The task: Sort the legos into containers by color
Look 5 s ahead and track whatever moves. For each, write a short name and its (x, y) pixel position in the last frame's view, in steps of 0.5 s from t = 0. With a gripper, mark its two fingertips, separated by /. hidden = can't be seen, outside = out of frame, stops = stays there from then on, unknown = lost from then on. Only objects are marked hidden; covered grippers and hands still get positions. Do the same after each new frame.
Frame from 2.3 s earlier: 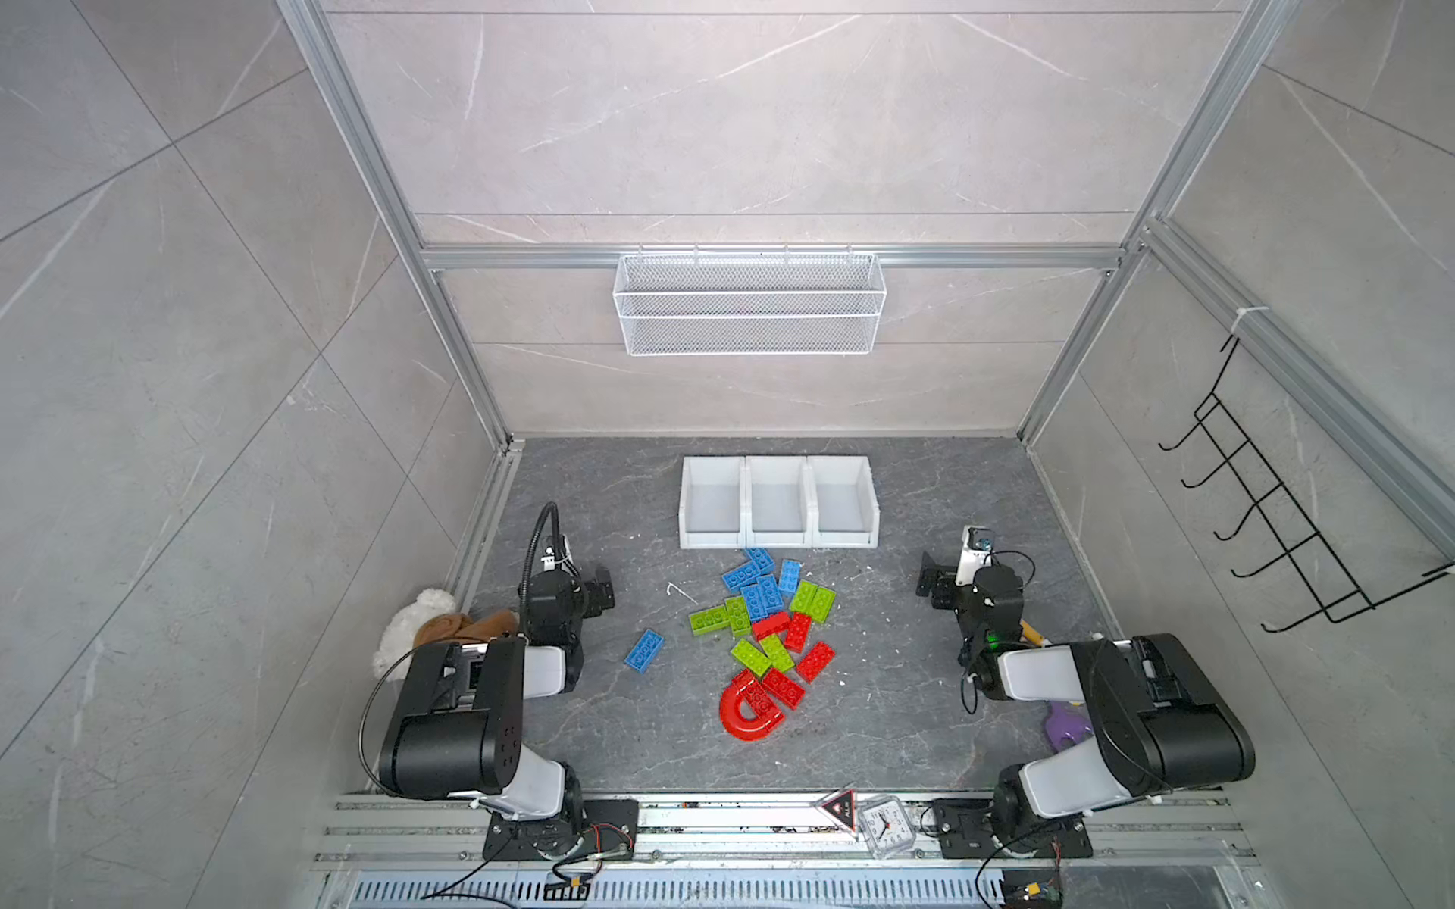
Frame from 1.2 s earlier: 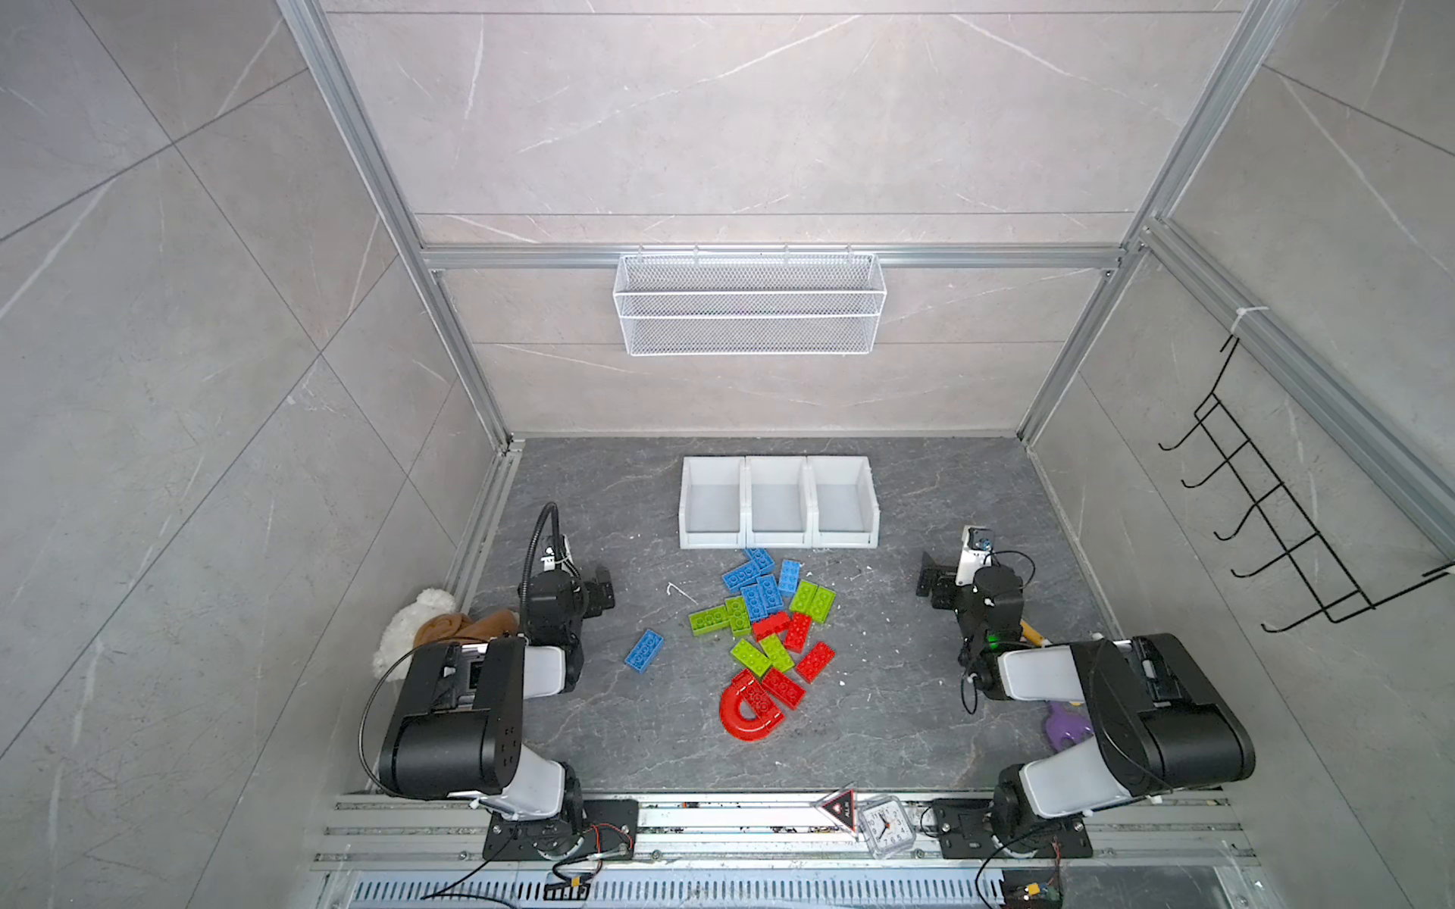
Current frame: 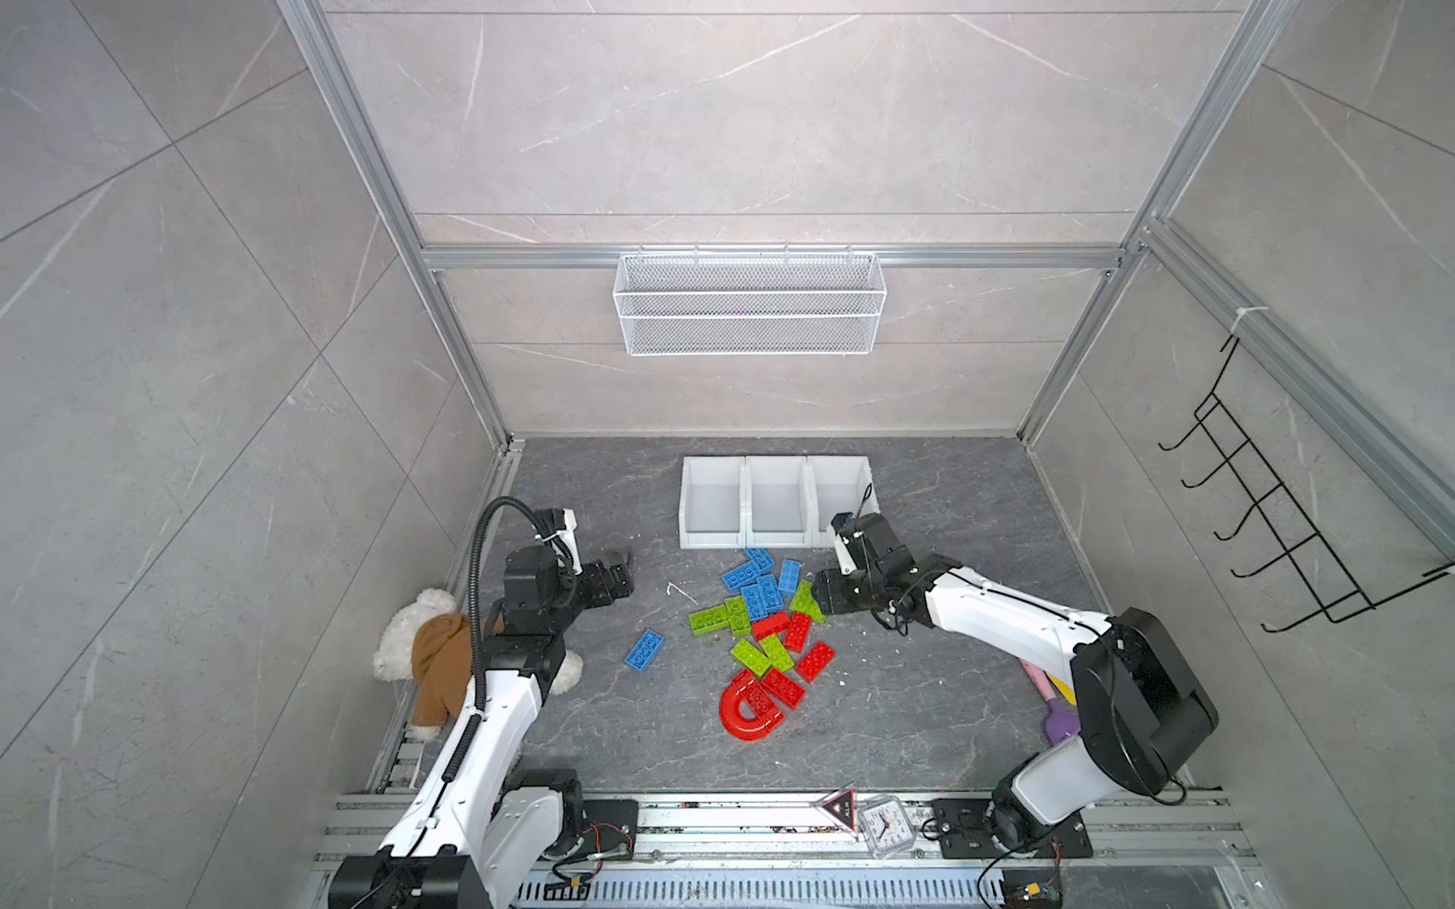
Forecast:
red lego brick: (814, 661) (814, 662) (822, 665) (835, 668) (836, 663) (834, 651) (832, 639) (845, 542) (841, 491) (841, 515) (842, 523)
robot's left gripper: (578, 562)/(630, 551) (582, 564)/(636, 555) (579, 567)/(634, 557) (577, 567)/(631, 556) (577, 567)/(631, 556) (578, 568)/(633, 557) (600, 548)/(650, 538) (605, 556)/(656, 548) (623, 559)/(674, 557) stops
robot's right gripper: (813, 593)/(845, 588) (805, 660)/(838, 656) (811, 665)/(845, 660) (842, 659)/(884, 656) (823, 671)/(863, 669) (825, 669)/(852, 667) (827, 660)/(841, 658) (842, 555)/(856, 554) (829, 502)/(842, 503) (832, 503)/(860, 503) (822, 595)/(847, 595)

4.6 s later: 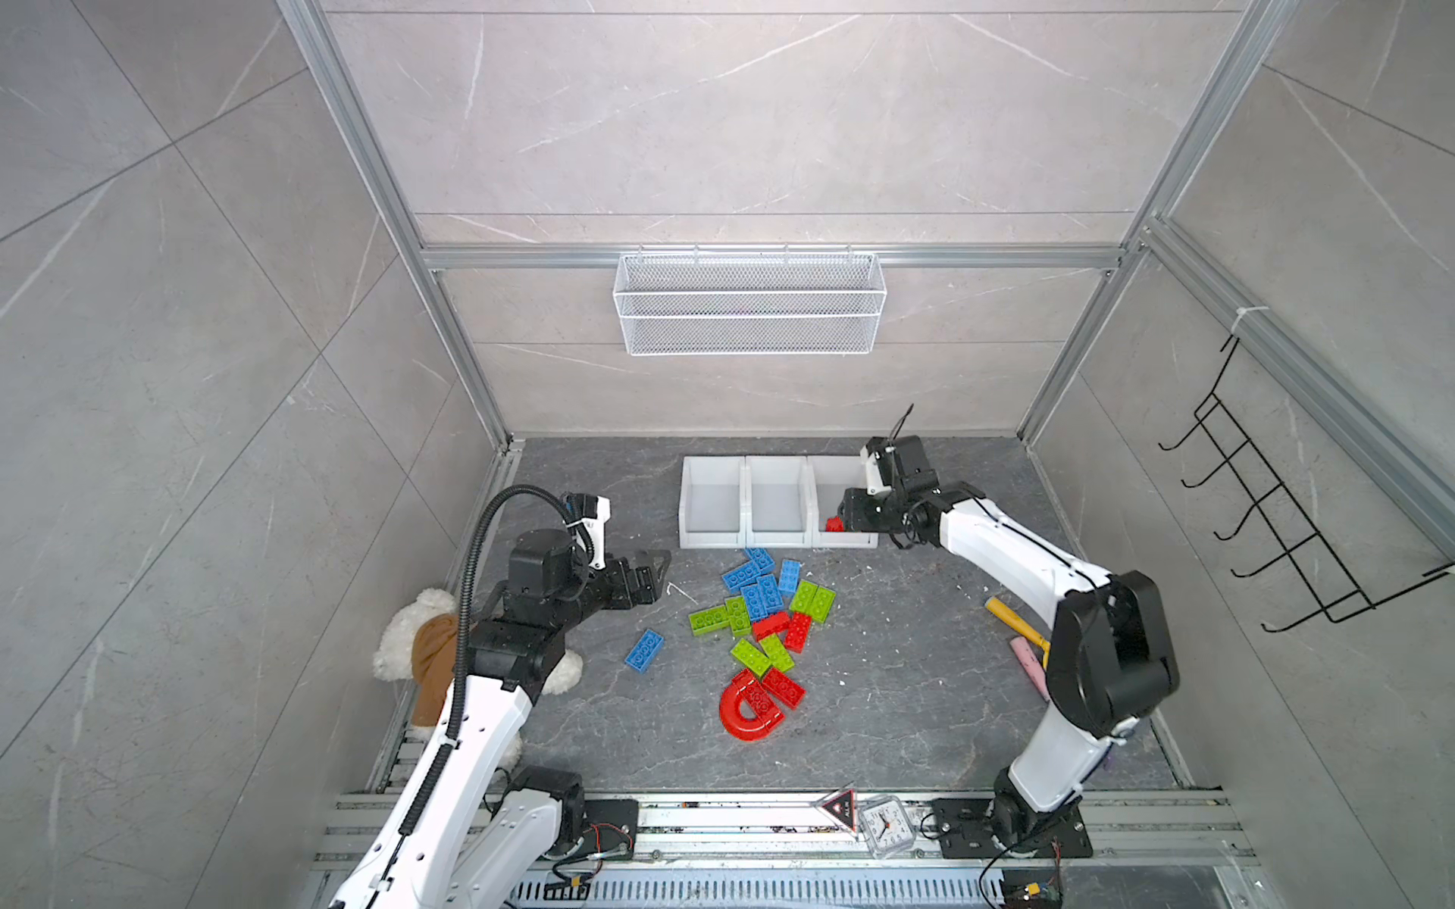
green lego brick: (821, 604) (828, 605) (835, 606) (841, 606) (840, 605) (828, 584) (811, 550) (794, 516) (782, 511) stops
robot's right gripper: (839, 513)/(866, 515) (820, 596)/(845, 597) (819, 606)/(843, 606) (852, 611)/(879, 614) (830, 605)/(860, 604) (834, 613)/(859, 611) (836, 612)/(854, 611) (795, 524)/(812, 522) (774, 499)/(792, 498) (778, 515)/(803, 514) (784, 560)/(810, 559)

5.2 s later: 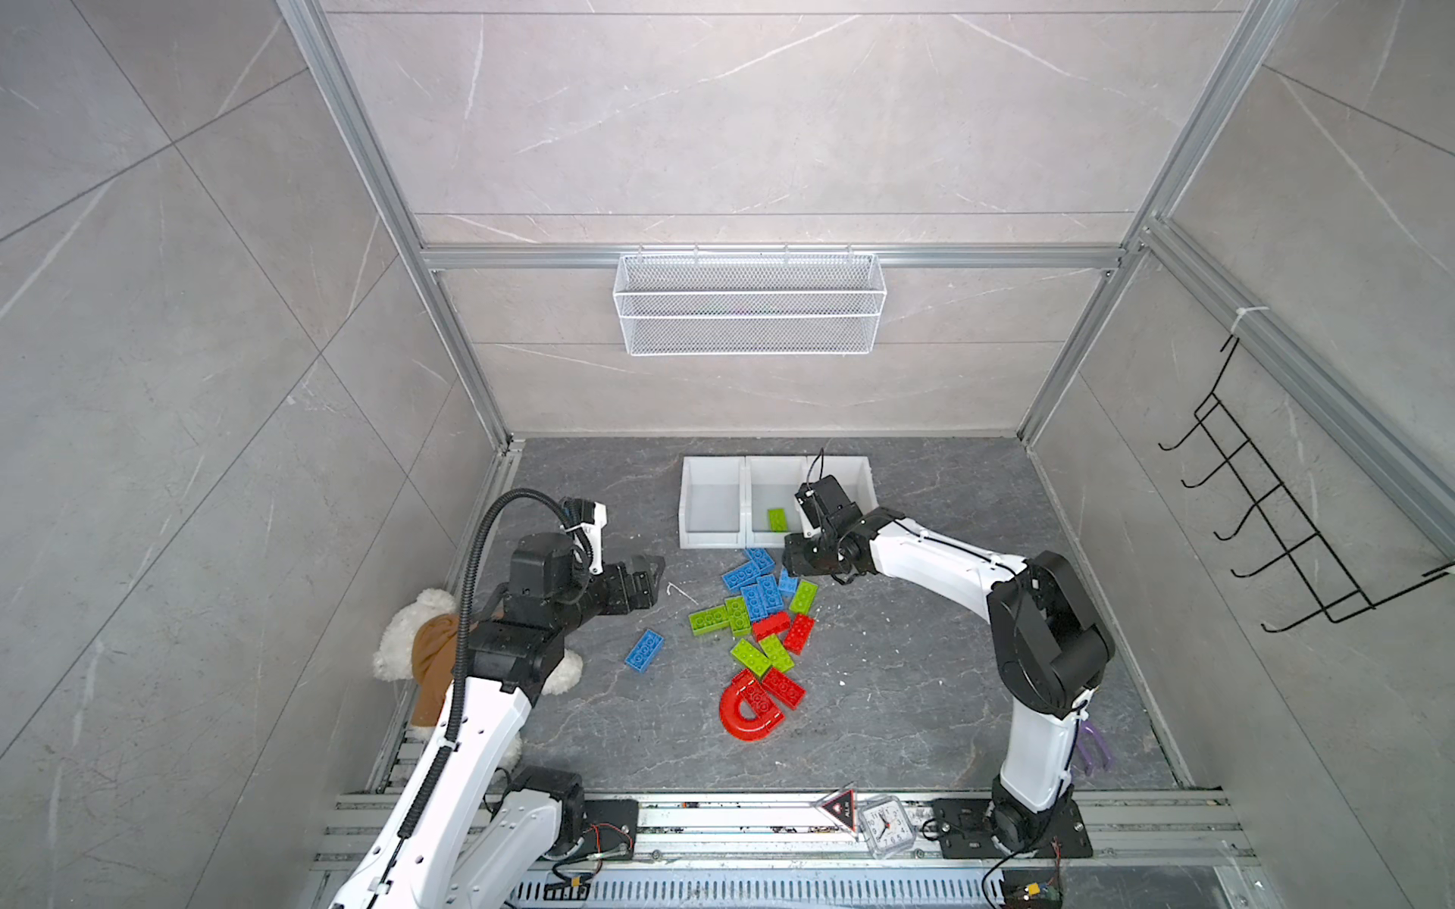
blue lego brick: (789, 577) (789, 577) (787, 575) (787, 568) (741, 509) (712, 503) stops
robot's right gripper: (784, 561)/(810, 559) (778, 572)/(804, 569) (778, 575)/(800, 573) (779, 567)/(797, 566) (736, 508)/(752, 506) (696, 479)/(719, 475) (722, 515)/(749, 509) (792, 575)/(824, 572) (802, 595)/(834, 596) (795, 604)/(827, 606) (778, 584)/(809, 585)

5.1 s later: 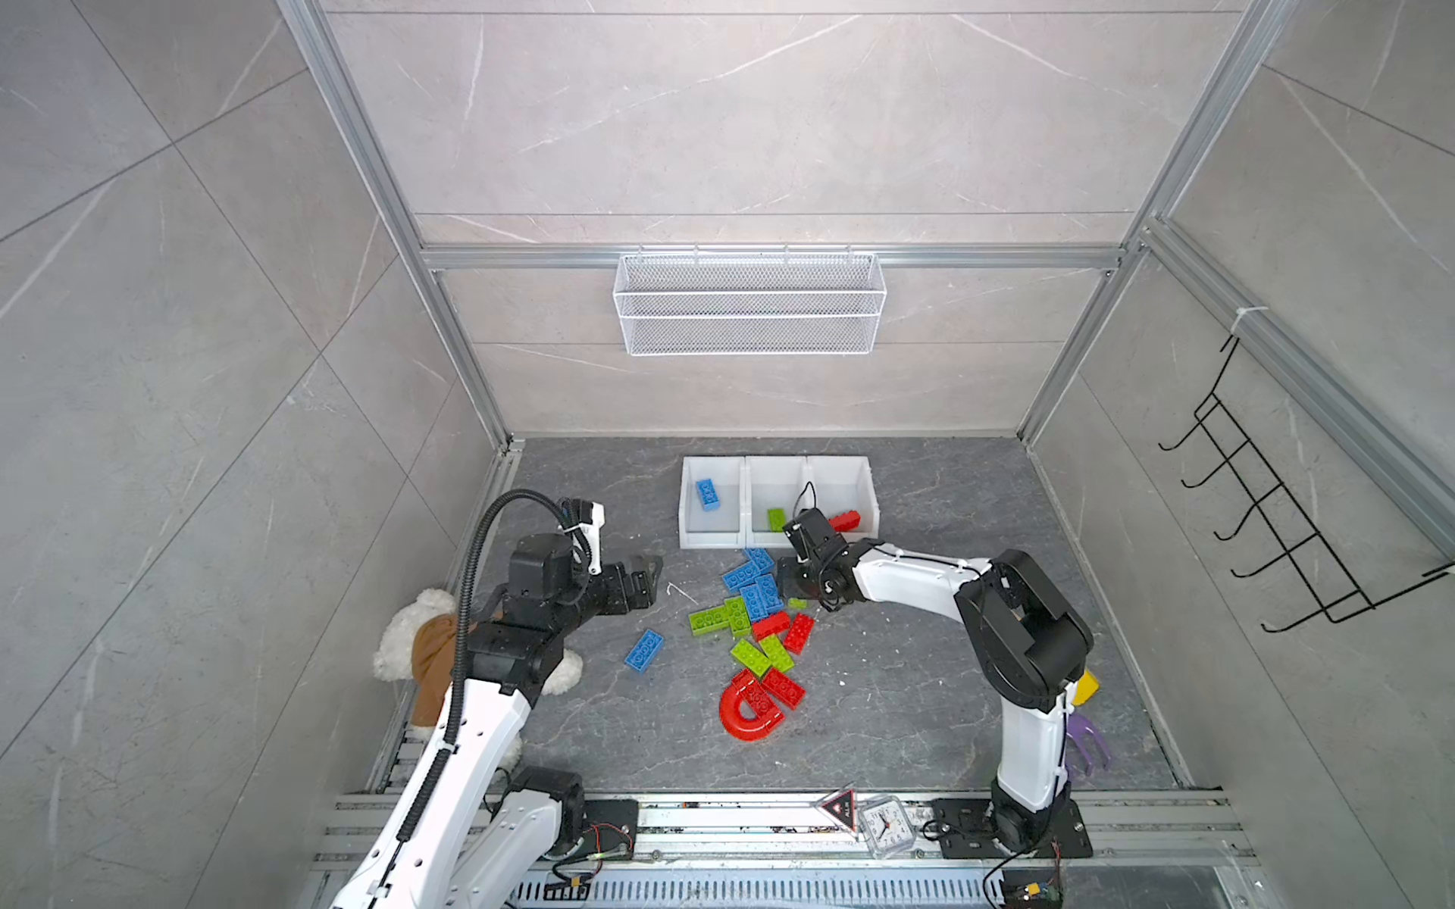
green lego brick: (798, 593) (799, 567) (800, 541) (794, 518) (781, 508) stops
robot's right gripper: (778, 582)/(808, 583) (796, 582)/(818, 581) (792, 569)/(810, 568) (786, 489)/(803, 489) (770, 482)/(798, 482) (805, 555)/(836, 554) (796, 629)/(825, 627) (797, 639)/(822, 637) (821, 634)/(851, 632) (798, 634)/(828, 631) (803, 641)/(827, 638)

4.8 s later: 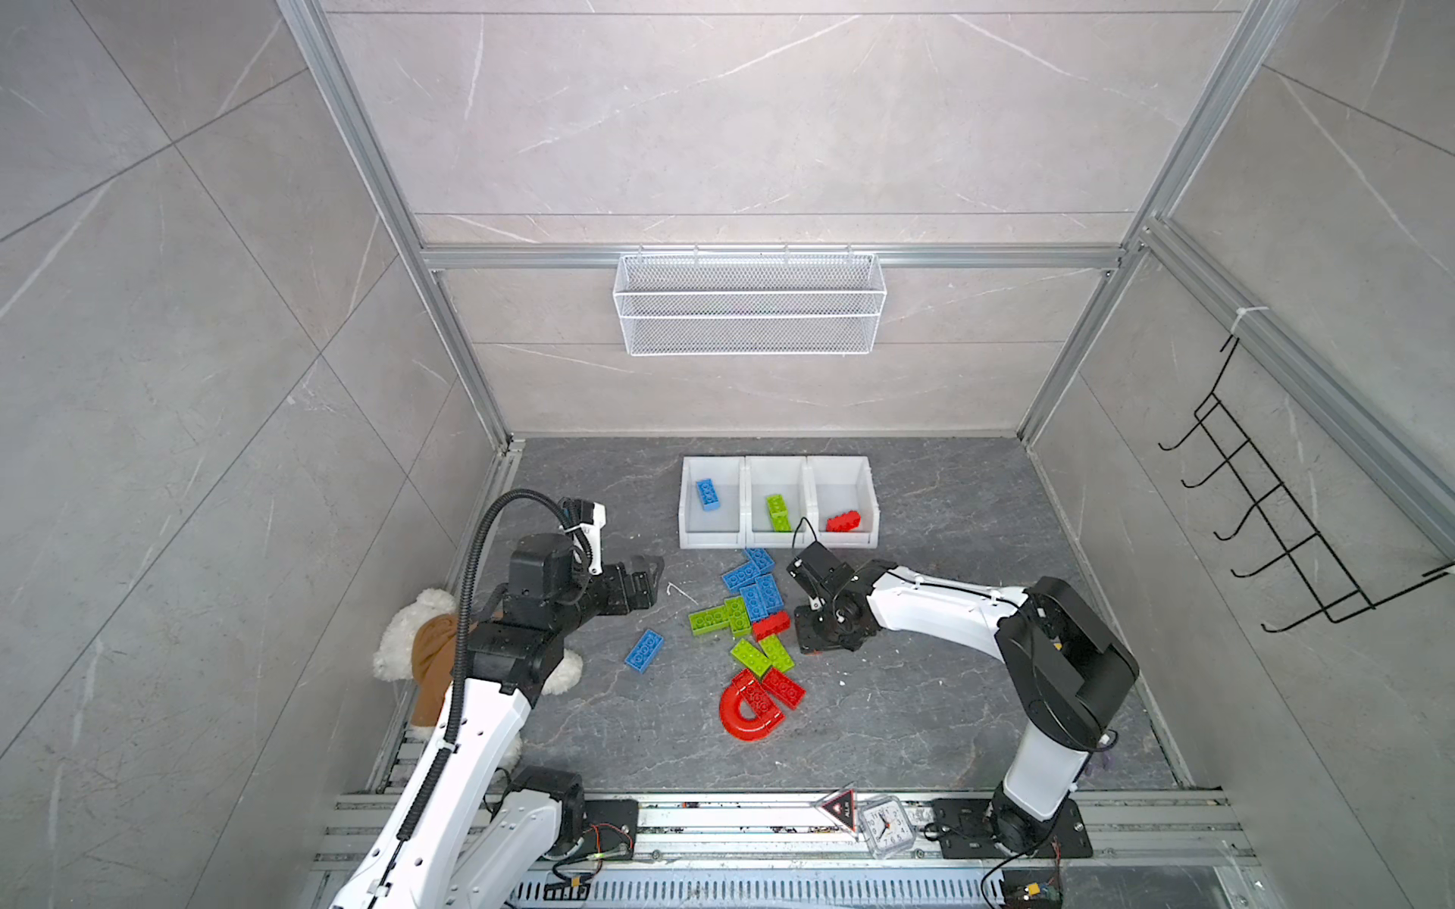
red lego brick: (812, 634) (812, 632) (829, 561) (847, 496) (836, 508) (832, 493) stops
red lego brick: (782, 689) (782, 689) (782, 689) (782, 689) (782, 689) (782, 689) (782, 689) (782, 689) (782, 689) (782, 684) (802, 626)
robot's right gripper: (800, 641)/(828, 638) (806, 639)/(824, 637) (823, 571)/(841, 571) (840, 503)/(857, 504) (835, 494)/(863, 496) (807, 585)/(833, 571) (785, 687)/(806, 662) (779, 702)/(800, 676) (780, 707)/(798, 685) (782, 698)/(796, 683) (794, 644)/(810, 632)

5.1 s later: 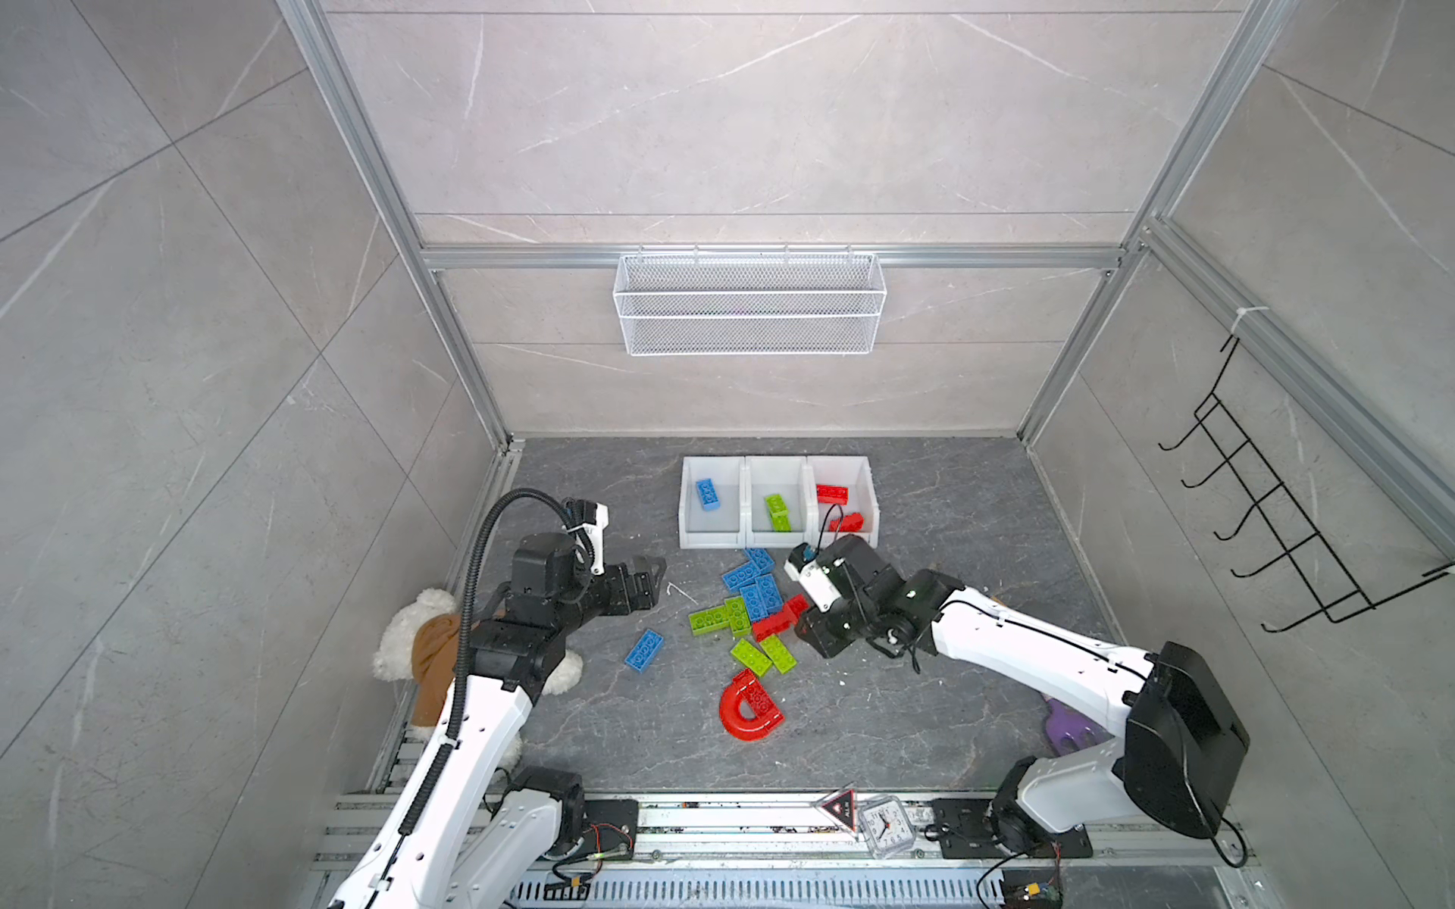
red lego brick: (805, 618) (834, 520) (855, 484) (841, 504) stops
red arch-shaped lego piece: (750, 707) (750, 707) (750, 707) (750, 707) (750, 707) (750, 707) (751, 706) (751, 702) (749, 682) (772, 620) (827, 527)
robot's right gripper: (798, 632)/(814, 621) (824, 534)/(840, 530) (847, 489)/(864, 490) (843, 483)/(870, 483) (773, 607)/(796, 592) (745, 703)/(769, 679) (750, 712)/(773, 689) (753, 705)/(770, 691) (745, 690)/(762, 679) (770, 625)/(788, 619) (832, 522)/(849, 521)

